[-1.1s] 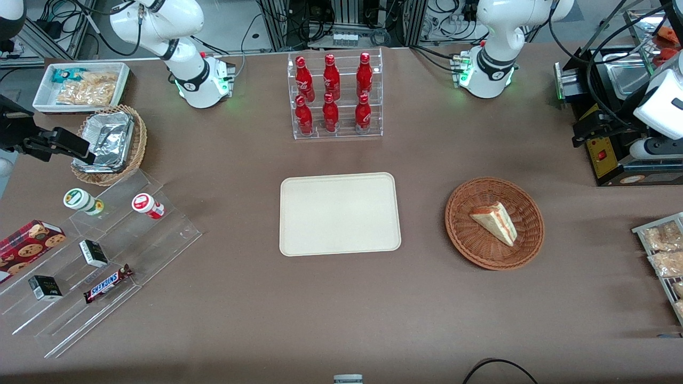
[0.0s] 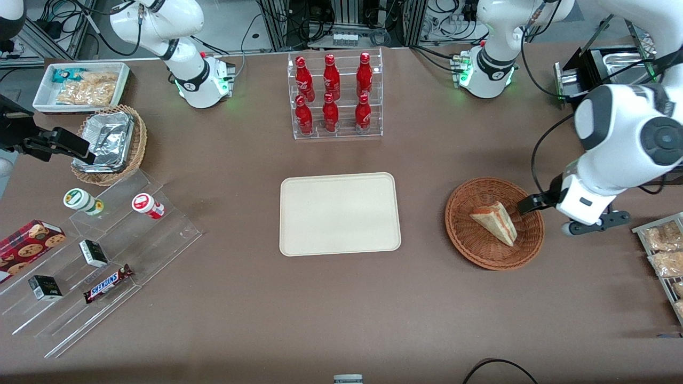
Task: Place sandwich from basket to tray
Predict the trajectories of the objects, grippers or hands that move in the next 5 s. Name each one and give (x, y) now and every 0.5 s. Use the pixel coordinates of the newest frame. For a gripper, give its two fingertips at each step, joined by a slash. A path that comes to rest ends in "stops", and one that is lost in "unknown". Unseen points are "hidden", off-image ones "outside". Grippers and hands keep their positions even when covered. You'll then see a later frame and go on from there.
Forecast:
triangular sandwich: (495, 222) (495, 222) (495, 222) (495, 222) (495, 224) (504, 212) (426, 210) (372, 209) (344, 207) stops
gripper: (521, 212)/(554, 203) (504, 220)/(524, 198) (497, 221)/(512, 197) (490, 224)/(504, 202) (491, 221)/(496, 213) (505, 202)/(508, 198) (421, 191)/(426, 189) (356, 193)/(361, 192) (341, 191)/(345, 191) stops

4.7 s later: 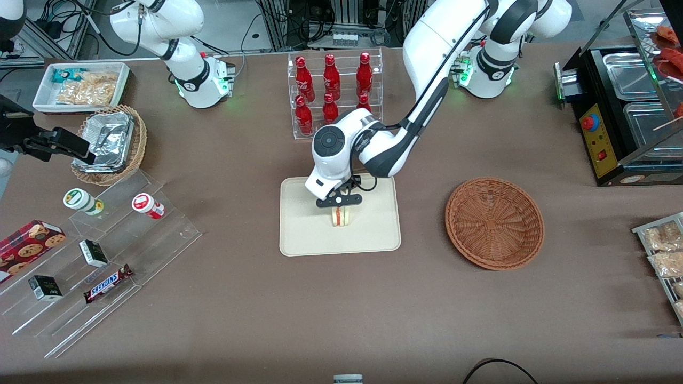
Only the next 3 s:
gripper: (338, 192)/(342, 192) (335, 195)/(345, 194) (344, 188)/(375, 181) (431, 172)/(467, 158) (518, 154)/(559, 143) (572, 126)/(615, 123) (578, 131)/(623, 130)

